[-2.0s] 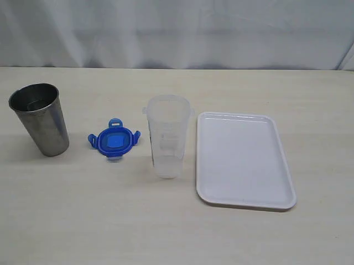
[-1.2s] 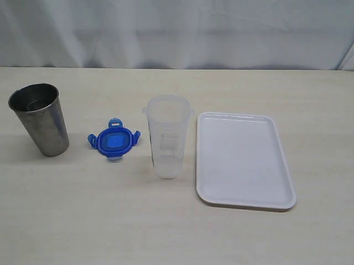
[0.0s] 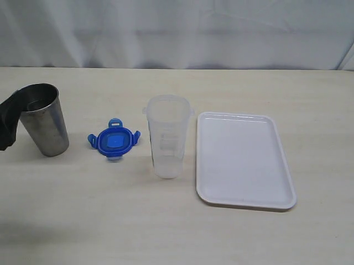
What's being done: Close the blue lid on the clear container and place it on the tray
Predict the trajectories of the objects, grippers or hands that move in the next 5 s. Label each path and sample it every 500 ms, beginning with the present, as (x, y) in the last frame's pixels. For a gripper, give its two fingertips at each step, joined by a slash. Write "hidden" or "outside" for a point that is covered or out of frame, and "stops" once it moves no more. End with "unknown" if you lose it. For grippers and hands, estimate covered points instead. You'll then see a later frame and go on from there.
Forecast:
robot's left gripper: outside/(20, 95) outside/(21, 102) outside/(48, 121) (9, 121)/(55, 127) (15, 128)/(59, 133) (24, 121)/(65, 125) (24, 111)/(66, 116) (25, 110)/(67, 116) stops

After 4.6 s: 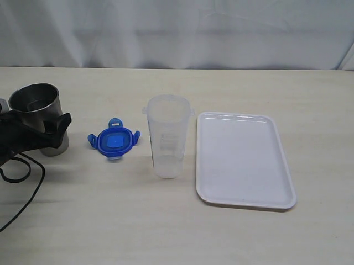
stainless steel cup: (40, 119) (40, 119) (40, 119) (40, 119) (40, 119) (40, 119) (40, 115) (45, 90) (72, 76) (113, 78) (130, 78)
robot's left gripper: (28, 110)/(69, 117) (28, 111)/(69, 116) (28, 106)/(69, 113) (28, 106)/(69, 113) (33, 107)/(65, 112) (35, 107)/(67, 113) (36, 107)/(67, 112) (37, 81)/(68, 87) (80, 54)/(108, 64) (120, 60)/(146, 77) (131, 66)/(152, 91)

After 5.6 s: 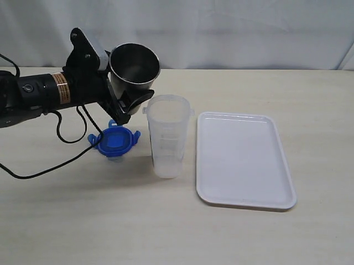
stainless steel cup: (132, 77) (131, 72) (131, 68) (133, 72) (134, 72) (135, 71) (136, 70) (137, 70) stops
robot's left gripper: (133, 62)/(153, 92) (131, 59)/(153, 87) (132, 53)/(154, 80) (135, 57)/(155, 86) (135, 55)/(155, 87) (136, 55)/(154, 88) (136, 54)/(154, 89) (136, 53)/(153, 90) stops

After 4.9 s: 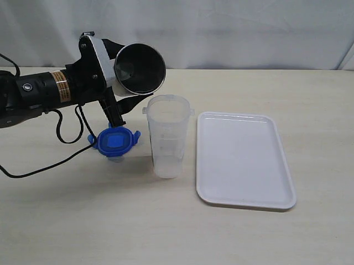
stainless steel cup: (138, 70) (139, 66) (139, 64) (140, 65) (140, 66) (140, 67) (140, 67) (136, 65) (123, 63) (105, 65) (87, 68)
robot's left gripper: (138, 52)/(151, 91) (138, 48)/(151, 87) (139, 45)/(152, 85) (139, 44)/(151, 85) (140, 44)/(151, 85) (140, 44)/(150, 85) (140, 44)/(150, 85) (139, 45)/(152, 85) (105, 46)/(132, 69) (70, 34)/(99, 42) (81, 56)/(107, 62)

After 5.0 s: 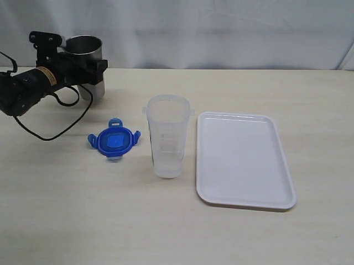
robot's left gripper: (81, 56)/(107, 62) (82, 64)/(107, 70) (82, 64)/(108, 70) (80, 65)/(107, 71) (76, 66)/(110, 73) (77, 75)/(110, 83) (60, 81)/(96, 87) (47, 102)/(84, 100) outside/(43, 129) outside/(43, 131) (2, 145)/(56, 149)

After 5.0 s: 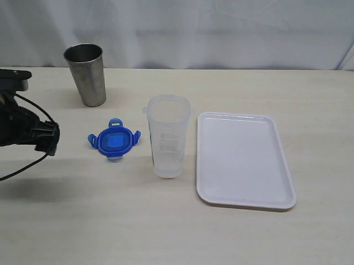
robot's left gripper: (2, 145)/(56, 149) (17, 140)/(68, 142) (29, 134)/(58, 136) (55, 139)/(76, 138) (76, 135)/(95, 133) (80, 131)/(98, 129) (83, 139)/(100, 136) (88, 139)/(105, 137) (90, 142)/(107, 140) (95, 142)/(103, 141) (93, 139)/(109, 138)

